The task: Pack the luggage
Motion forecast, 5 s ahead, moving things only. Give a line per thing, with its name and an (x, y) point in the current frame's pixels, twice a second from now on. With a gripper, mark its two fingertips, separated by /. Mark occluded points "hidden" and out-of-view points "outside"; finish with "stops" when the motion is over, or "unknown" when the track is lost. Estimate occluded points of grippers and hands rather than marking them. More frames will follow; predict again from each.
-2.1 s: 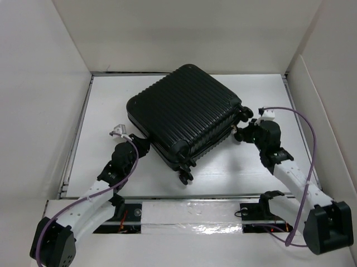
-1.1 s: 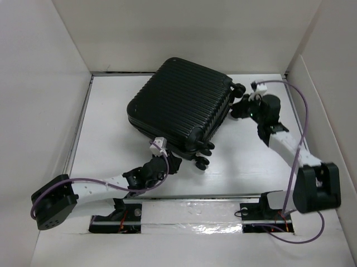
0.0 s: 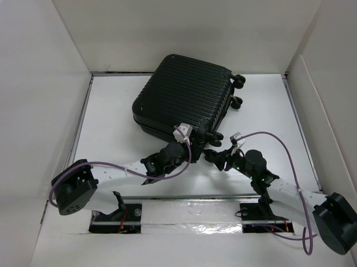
black ribbed suitcase: (184, 103) (184, 103) (182, 102) (188, 99) (189, 100) (188, 103) (189, 105) (194, 106) (196, 110) (199, 113) (200, 110)
robot's left gripper: (200, 146)/(203, 147) (183, 142)/(186, 143) (185, 137)/(188, 138) (196, 135)/(199, 136) (184, 131)/(194, 132) (116, 113)/(122, 106) (132, 101)/(136, 94) (140, 107)/(144, 101) (138, 120)/(143, 115) (146, 120)/(151, 116) (147, 120)/(152, 116)
robot's right gripper: (210, 157)/(215, 153) (204, 148)/(211, 143) (202, 144)/(202, 144) (200, 148)/(200, 148) (191, 145)/(191, 145) (192, 151)/(192, 151) (193, 154)/(193, 154) (174, 148)/(174, 148) (148, 140)/(148, 140) (190, 113)/(193, 110) (243, 102)/(253, 104)

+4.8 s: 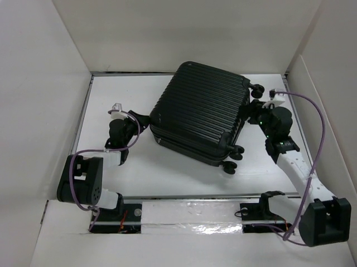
black ribbed suitcase: (200, 113) (200, 105) (200, 102) (206, 106) (207, 107) (209, 106) (213, 103) (216, 101) (216, 102) (220, 101) (215, 101)
robot's left gripper: (145, 120)/(151, 116) (148, 120)/(153, 117) (155, 127)/(161, 125) (176, 143)/(182, 143) (154, 130)/(160, 128) (165, 124)/(171, 121) (169, 120)/(175, 118) (175, 115)/(177, 114) (174, 120)/(177, 119) (180, 118)/(184, 117) (179, 125)/(181, 124)
robot's right gripper: (241, 106)/(251, 107) (238, 92)/(247, 93) (221, 82)/(232, 79) (179, 97)/(186, 88) (209, 109)/(209, 109) (222, 134)/(222, 134) (219, 147)/(220, 146) (219, 154)/(226, 151) (230, 141)/(238, 139) (226, 138)/(234, 135) (226, 138)/(235, 135)

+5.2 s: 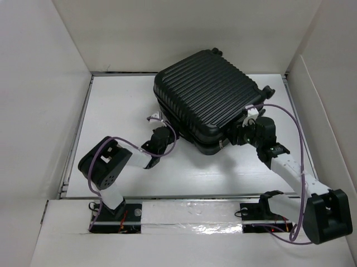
black ribbed suitcase: (209, 101) (189, 105) (180, 109) (180, 110) (180, 109) (182, 109) (187, 108) (190, 107) (190, 107) (183, 105) (182, 105)
robot's left gripper: (176, 133)/(179, 132) (182, 149)/(186, 148) (161, 150)/(170, 148) (135, 121)/(148, 113) (116, 120)/(120, 112) (124, 123)/(126, 112) (133, 114)/(132, 105) (134, 111)/(135, 101) (149, 118)/(150, 117) (186, 156)/(187, 156) (187, 158)/(190, 158)
robot's right gripper: (225, 134)/(232, 131) (228, 130)/(238, 127) (228, 137)/(232, 135) (228, 131)/(229, 130) (227, 133)/(230, 132) (224, 137)/(229, 134) (225, 140)/(236, 137) (240, 138)/(241, 138) (230, 143)/(230, 143) (214, 143)/(214, 143) (221, 143)/(226, 142)

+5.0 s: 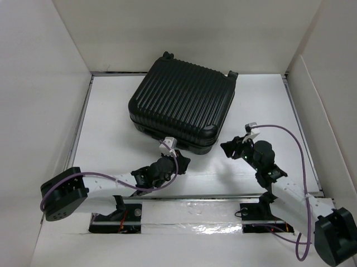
black ribbed suitcase: (182, 105) (182, 105) (182, 105) (182, 105) (182, 106) (182, 107) (182, 107) (180, 108) (180, 109) (184, 110) (198, 118)
robot's left gripper: (187, 158)/(190, 158) (191, 156)/(193, 157) (193, 153)/(195, 154) (192, 151)/(195, 152) (195, 148)/(197, 148) (197, 148)/(199, 149) (197, 149)/(201, 150) (141, 113)/(151, 109) (118, 104)/(122, 96) (126, 106)/(129, 99) (141, 116)/(144, 111)
robot's right gripper: (221, 143)/(226, 142) (217, 146)/(223, 143) (214, 143)/(221, 140) (214, 139)/(216, 138) (213, 142)/(213, 142) (209, 155)/(209, 155) (199, 156)/(199, 156) (196, 158)/(196, 158) (197, 159)/(197, 159) (189, 156)/(189, 156) (153, 152)/(153, 152)

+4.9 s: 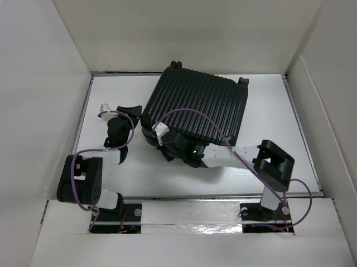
black ribbed suitcase: (196, 115) (208, 128) (202, 122) (197, 116) (192, 110) (211, 125) (230, 136) (235, 138) (227, 133) (201, 121) (190, 115)
robot's left gripper: (138, 113)/(142, 107) (151, 130)/(155, 126) (154, 135)/(159, 131) (154, 141)/(160, 139) (160, 146)/(167, 143) (162, 151)/(169, 148) (173, 148)/(180, 147) (170, 148)/(179, 147) (169, 149)/(178, 149) (164, 153)/(173, 152) (165, 152)/(173, 151)
robot's right gripper: (160, 151)/(160, 151) (148, 173)/(155, 160) (242, 95)/(258, 95) (234, 95)/(247, 95) (202, 70)/(214, 67) (215, 76)/(232, 70) (211, 112)/(213, 111) (275, 96)/(294, 103) (243, 90)/(258, 92) (185, 66)/(196, 62) (208, 79)/(208, 79)

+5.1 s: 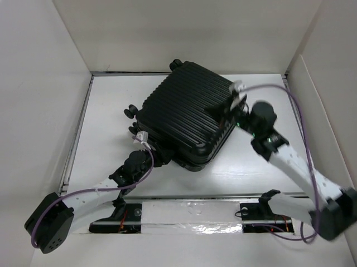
black ribbed suitcase: (190, 115) (191, 114) (191, 114) (191, 114) (192, 111) (197, 108) (200, 107) stops
robot's left gripper: (165, 151)/(173, 150) (166, 149)/(174, 148) (156, 140)/(158, 139) (171, 159)/(172, 159) (183, 156)/(185, 156) (195, 153)/(197, 153) (183, 142)/(197, 143) (128, 109)/(139, 99) (133, 111)/(142, 101) (135, 101)/(142, 92) (133, 103)/(143, 94)
robot's right gripper: (206, 106)/(206, 106) (218, 157)/(218, 157) (210, 165)/(214, 162) (208, 162)/(213, 158) (210, 158)/(210, 158) (204, 165)/(204, 165) (196, 156)/(196, 156) (192, 159)/(192, 159) (190, 159)/(190, 159) stops

